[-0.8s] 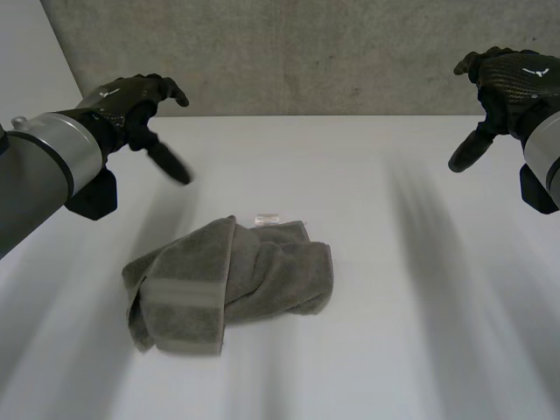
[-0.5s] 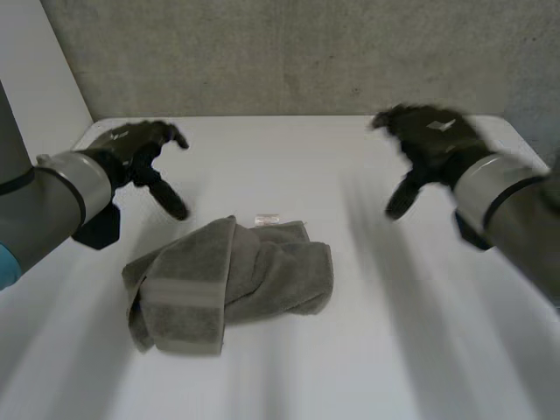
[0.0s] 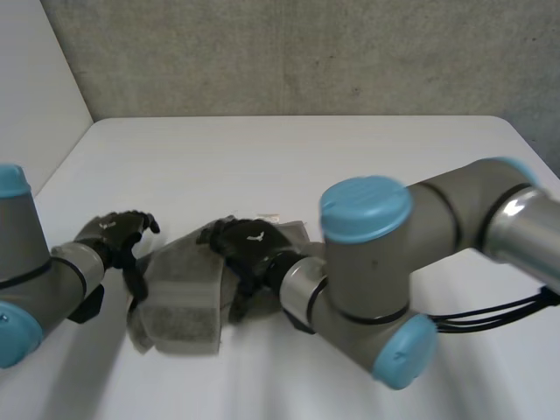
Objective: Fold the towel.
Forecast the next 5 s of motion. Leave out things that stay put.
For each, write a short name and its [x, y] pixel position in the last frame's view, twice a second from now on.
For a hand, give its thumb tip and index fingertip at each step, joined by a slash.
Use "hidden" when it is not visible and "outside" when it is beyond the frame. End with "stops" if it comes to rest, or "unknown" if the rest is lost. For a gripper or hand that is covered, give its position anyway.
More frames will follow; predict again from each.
gray towel: [222, 282] [235, 267] [248, 253] [247, 261] [245, 262] [239, 261] [227, 261] [233, 162] [249, 176] [258, 231] [258, 235]
left robot hand: [142, 296]/[156, 230] [149, 297]/[155, 240] [155, 299]/[154, 249] [147, 281]/[149, 257] [141, 251]/[144, 233] [130, 229]/[135, 212] [118, 222]/[123, 204] outside [138, 206]/[146, 188] [128, 214]/[135, 199] [116, 223]/[121, 210]
right robot hand: [235, 318]/[200, 241] [290, 267]/[267, 224] [345, 217]/[334, 208] [345, 252]/[325, 204] [330, 251]/[317, 193] [308, 229]/[297, 212] [302, 258]/[291, 244] outside [374, 261]/[357, 245] [388, 256]/[374, 221] [402, 253]/[393, 200]

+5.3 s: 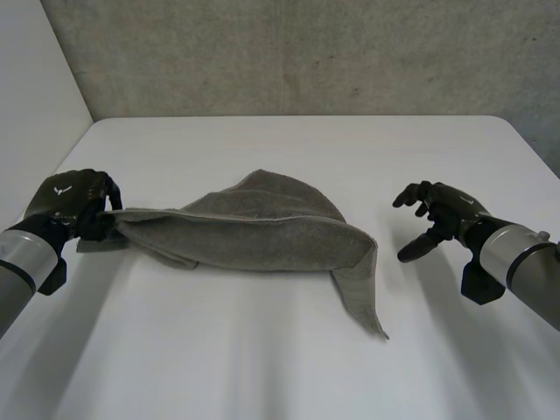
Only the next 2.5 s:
gray towel: [254, 236] [250, 239] [244, 218] [248, 215] [268, 239] [273, 245]
left robot hand: [112, 222]/[117, 210] [114, 228]/[120, 214] [111, 186]/[117, 170] [110, 170]/[117, 152] [113, 190]/[124, 177] [117, 200]/[127, 188]
right robot hand: [402, 256]/[396, 204] [352, 293]/[347, 241] [351, 216]/[339, 185] [359, 192]/[341, 159] [381, 248]/[359, 178] [431, 311]/[399, 250]

